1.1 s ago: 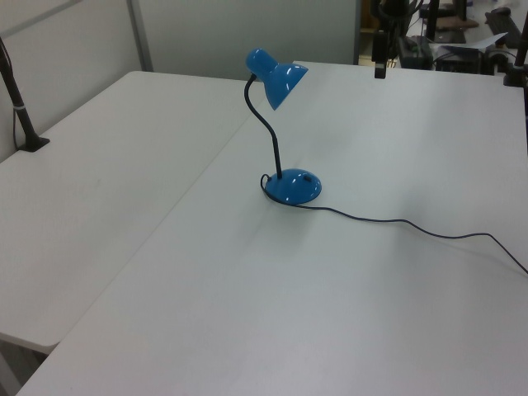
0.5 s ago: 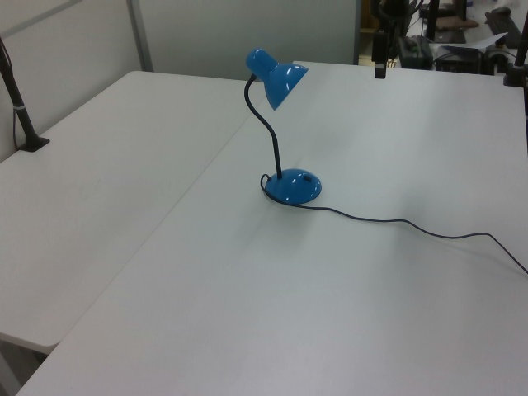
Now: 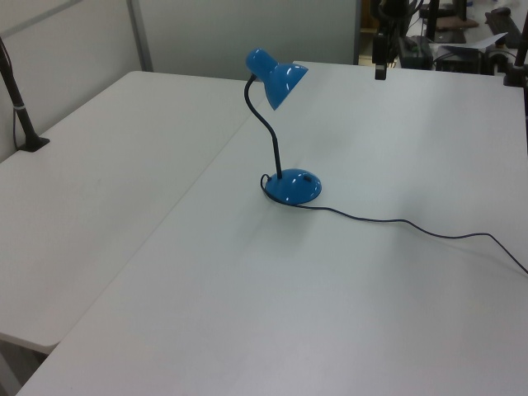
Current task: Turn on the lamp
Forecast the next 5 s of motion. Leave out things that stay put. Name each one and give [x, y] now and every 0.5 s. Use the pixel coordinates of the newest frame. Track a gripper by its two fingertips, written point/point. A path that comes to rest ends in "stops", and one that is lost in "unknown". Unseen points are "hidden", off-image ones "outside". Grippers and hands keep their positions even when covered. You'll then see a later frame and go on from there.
gripper: [389, 63]/[381, 78] [385, 75]/[384, 77] [381, 77]/[381, 77] [357, 109]/[357, 109] [335, 137]/[335, 137] [317, 157]/[317, 157] [308, 169]/[308, 169] [303, 176]/[303, 176] [302, 177]/[302, 177] [308, 172]/[308, 172] [346, 145]/[346, 145]

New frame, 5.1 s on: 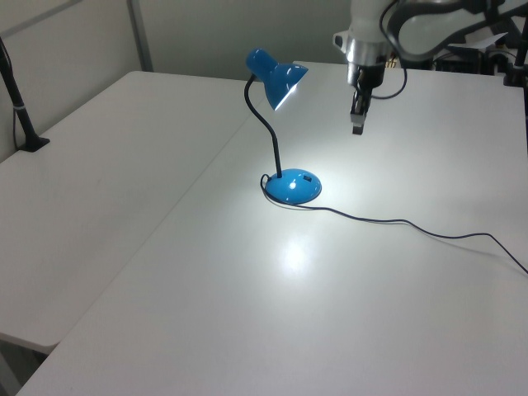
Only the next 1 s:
gripper: [356, 135]/[356, 135] [384, 92]/[383, 96] [391, 76]/[383, 93]

